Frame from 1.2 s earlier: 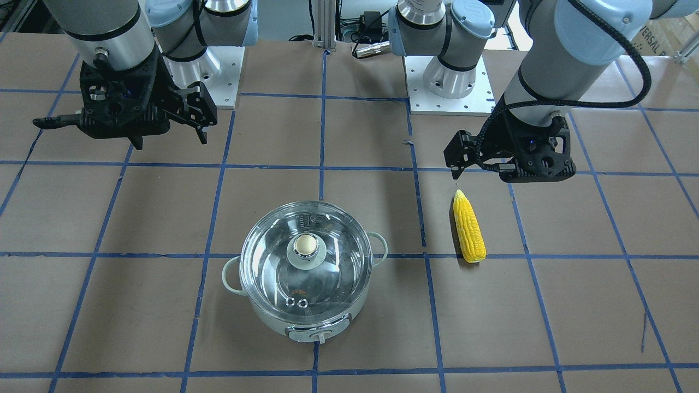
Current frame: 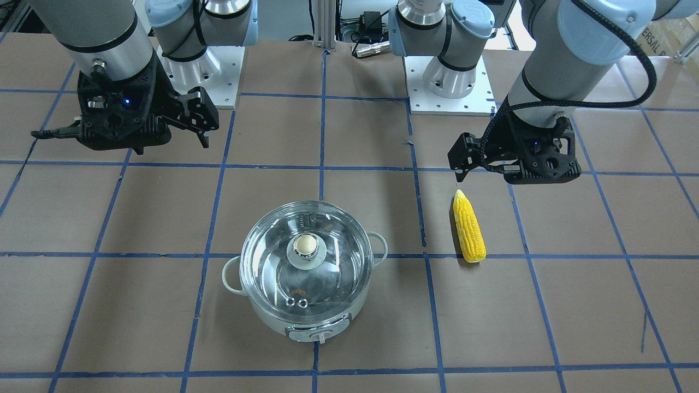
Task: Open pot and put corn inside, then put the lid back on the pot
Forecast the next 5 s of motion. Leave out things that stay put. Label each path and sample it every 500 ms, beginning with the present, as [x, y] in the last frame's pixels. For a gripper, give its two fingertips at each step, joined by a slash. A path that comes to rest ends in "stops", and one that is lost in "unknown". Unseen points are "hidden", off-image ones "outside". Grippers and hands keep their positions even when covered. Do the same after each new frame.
glass pot lid with knob: [306, 258] [306, 258] [306, 258] [306, 258] [306, 258] [306, 257] [306, 256] [272, 248] [174, 226] [76, 204] [56, 203]
robot's left gripper: [509, 176]/[459, 178] [510, 180]/[460, 181] [511, 179]/[461, 182] [520, 180]/[470, 178] [547, 188]/[499, 185] [528, 219]/[485, 220] [510, 222]/[471, 225] [499, 222]/[463, 226] [495, 230]/[459, 235] [489, 232]/[455, 237] [489, 238]/[454, 243]
robot's right gripper: [208, 147]/[148, 153] [264, 192]/[208, 194] [317, 228]/[265, 224] [342, 249]/[293, 244] [338, 247]/[292, 242] [332, 245]/[289, 240] [324, 246]/[298, 243] [316, 239]/[289, 236] [236, 221]/[205, 220] [93, 182]/[56, 183] [74, 181]/[39, 182]

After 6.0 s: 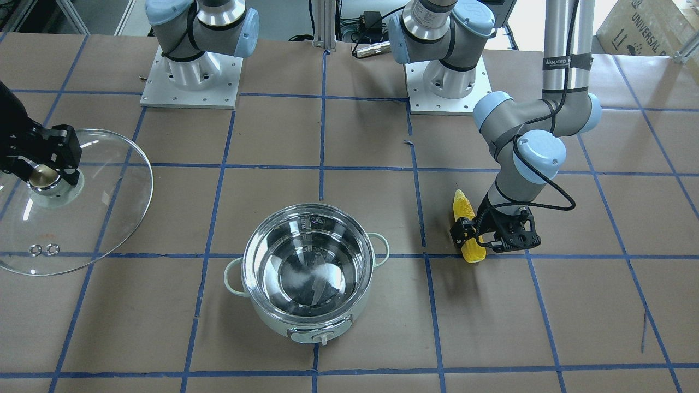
glass pot lid with knob: [57, 203] [57, 203] [57, 203] [57, 203] [57, 203] [57, 203] [57, 203] [58, 203] [68, 203] [104, 204] [141, 204]
yellow corn cob: [469, 227] [470, 227] [478, 225] [436, 213] [374, 211] [332, 234] [311, 266] [315, 269] [318, 271] stops
robot's left gripper: [494, 240]/[459, 245] [488, 242]/[463, 246] [491, 245]/[480, 247] [464, 231]/[452, 233] [370, 233]/[357, 236] [318, 260]/[305, 263] [316, 275]/[303, 276] [330, 292]/[317, 293] [336, 286]/[298, 293] [357, 291]/[308, 296] [420, 290]/[369, 290]
robot's right gripper: [78, 182]/[43, 184] [78, 183]/[43, 184] [78, 183]/[43, 184] [78, 183]/[43, 185] [78, 183]/[44, 185] [79, 183]/[44, 184] [81, 183]/[46, 184] [81, 183]/[47, 184] [81, 183]/[47, 185] [79, 181]/[44, 182] [132, 181]/[98, 182]

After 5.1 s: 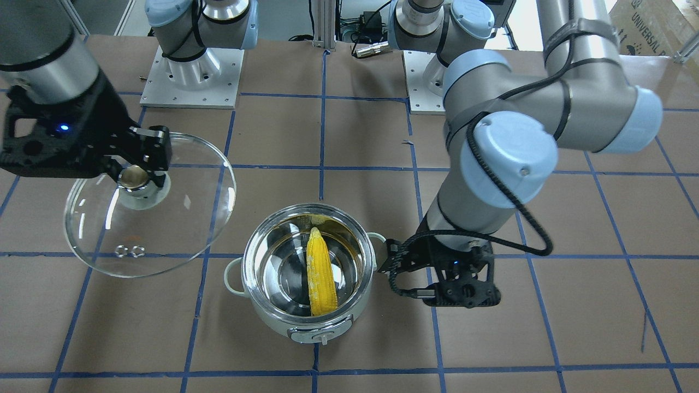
glass pot lid with knob: [151, 204] [210, 226] [269, 247] [301, 257] stops
robot's left gripper: [442, 278]/[389, 278] [508, 227]/[457, 228] [534, 200]/[484, 202] [515, 194]/[467, 197] [502, 188]/[455, 191] [499, 190]/[452, 192] [498, 193]/[451, 194] [499, 195]/[452, 196] [500, 195]/[453, 196] stops
robot's right gripper: [166, 184]/[133, 184] [270, 214]/[240, 212] [308, 234]/[280, 233] [322, 245]/[295, 243] [327, 244]/[302, 241] [326, 245]/[300, 242] [322, 245]/[296, 243] [323, 245]/[297, 243] [323, 245]/[297, 243] [328, 246]/[291, 243] [291, 231]/[238, 229]

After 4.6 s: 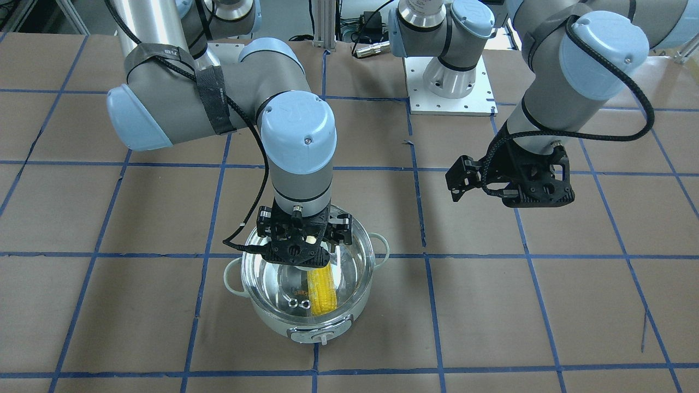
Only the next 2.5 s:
robot's right gripper: [330, 246]/[287, 242] [273, 224]/[219, 222] [206, 149]/[149, 149] [203, 143]/[144, 145] stops

